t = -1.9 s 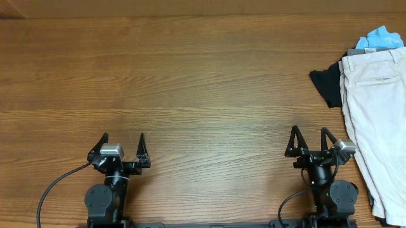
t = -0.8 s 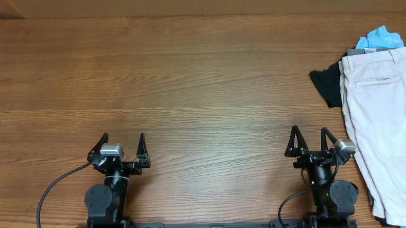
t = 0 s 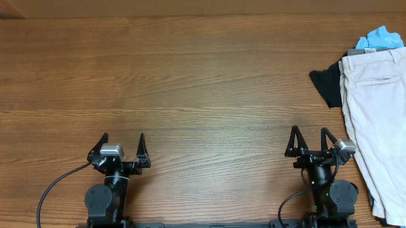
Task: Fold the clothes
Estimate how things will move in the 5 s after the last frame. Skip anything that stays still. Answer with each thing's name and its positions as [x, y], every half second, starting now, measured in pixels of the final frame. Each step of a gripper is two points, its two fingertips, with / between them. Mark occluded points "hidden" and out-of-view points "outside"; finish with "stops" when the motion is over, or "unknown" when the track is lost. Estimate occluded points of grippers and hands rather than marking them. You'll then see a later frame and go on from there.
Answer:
robot's right gripper: [295, 127]/[323, 129] [295, 127]/[323, 129] [295, 127]/[323, 129] [273, 140]/[288, 133] [297, 122]/[320, 115] [322, 54]/[355, 68] [323, 63]/[356, 63] [340, 80]/[371, 80] [335, 79]/[364, 80] [349, 80]/[364, 80] [342, 75]/[352, 76]

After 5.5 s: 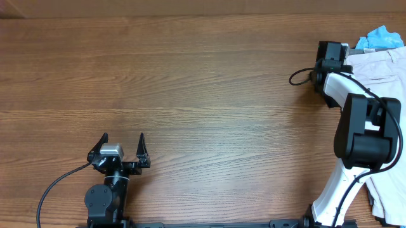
beige shorts: [379, 125] [379, 125] [379, 125] [379, 125] [379, 125] [379, 125] [379, 125] [380, 124] [381, 122] [380, 114] [351, 106]
robot's right gripper: [337, 77]/[348, 77] [344, 79]/[353, 80] [338, 78]/[350, 79] [342, 78]/[350, 79] [338, 78]/[352, 79] [340, 80]/[352, 80] [347, 80]/[349, 80] [349, 78]/[350, 78] [365, 66]/[366, 67] [376, 57]/[377, 57] [308, 44]/[308, 44]

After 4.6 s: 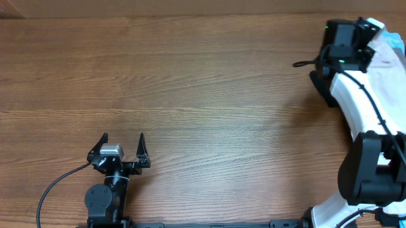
beige shorts: [379, 111] [331, 106] [258, 114] [209, 124] [206, 123] stops
robot's left gripper: [108, 134]/[142, 134] [108, 134]/[142, 134] [108, 134]/[142, 134] [108, 134]/[142, 134] [108, 134]/[142, 134] [108, 134]/[142, 134] [108, 134]/[142, 134] [112, 131]/[145, 132] [127, 120]/[159, 133] [140, 96]/[167, 93] [154, 104]/[154, 104]
robot's right gripper: [368, 53]/[369, 53] [274, 47]/[274, 47] [176, 82]/[176, 82] [138, 101]/[154, 101] [212, 69]/[235, 77] [255, 116]/[278, 128] [245, 114]/[269, 135] [247, 114]/[270, 134] [248, 112]/[271, 133] [248, 113]/[271, 133] [259, 122]/[261, 124]

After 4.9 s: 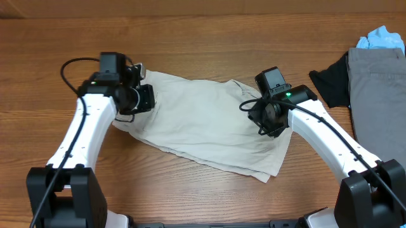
beige shorts: [206, 123] [205, 123] [204, 123] [188, 124] [170, 126] [168, 125] [176, 123] [191, 118] [191, 118] [192, 116] [196, 114]
robot's left gripper: [153, 103]/[153, 103] [152, 112]/[152, 112] [146, 114]/[146, 114] [128, 121]/[128, 121] [109, 132]/[109, 132] [114, 134]/[114, 134] [123, 133]/[123, 133] [137, 126]/[138, 126] [137, 127]/[138, 126] [138, 127]/[140, 126] [146, 129]/[146, 129]
robot's right gripper: [255, 119]/[264, 127] [262, 140]/[262, 140] [246, 146]/[246, 146] [249, 146]/[249, 146] [243, 133]/[243, 133] [239, 127]/[239, 127] [278, 111]/[278, 111] [268, 104]/[268, 104] [239, 142]/[239, 142] [242, 139]/[242, 139] [267, 118]/[267, 118]

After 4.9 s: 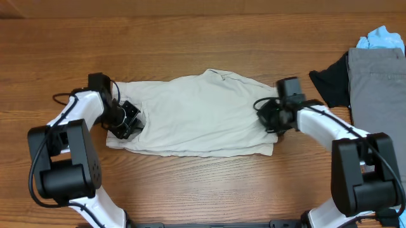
beige shorts: [195, 115] [197, 114] [209, 115] [206, 121] [198, 126] [194, 128] [194, 128] [194, 128] [194, 128] [167, 123] [143, 113]
robot's left gripper: [145, 129]/[145, 129] [147, 131]/[147, 131] [157, 135]/[157, 135] [152, 141]/[152, 141] [123, 152]/[141, 134] [94, 134]/[112, 119] [94, 133]/[112, 119] [106, 132]/[120, 121] [118, 128]/[118, 127] [88, 113]/[89, 112] [74, 88]/[75, 88]
robot's right gripper: [259, 121]/[259, 121] [271, 114]/[271, 114] [271, 104]/[271, 105] [276, 94]/[276, 94] [273, 98]/[275, 99] [246, 96]/[274, 111] [246, 108]/[274, 124] [245, 107]/[273, 124] stops

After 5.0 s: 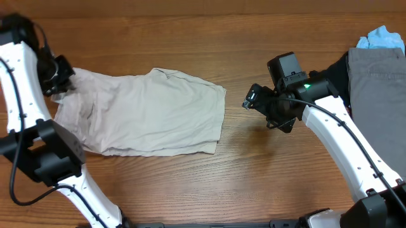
beige shorts: [143, 113] [165, 112] [177, 113] [180, 114] [174, 114] [156, 112] [161, 112] [170, 113] [182, 116] [189, 119] [192, 122]
robot's left gripper: [74, 88]/[75, 88] [133, 79]/[135, 79] [161, 87]/[162, 87] [171, 86]/[172, 86] [121, 84]/[122, 83] [93, 82]/[94, 81] [112, 76]/[113, 76] [155, 79]/[156, 79] [179, 84]/[181, 84] [196, 93]/[200, 93] [196, 97]/[215, 96]
robot's right gripper: [245, 105]/[272, 121] [242, 107]/[268, 122] [241, 111]/[266, 125] [243, 112]/[267, 125] [244, 115]/[267, 128] [244, 115]/[267, 128] [243, 113]/[266, 127] stops

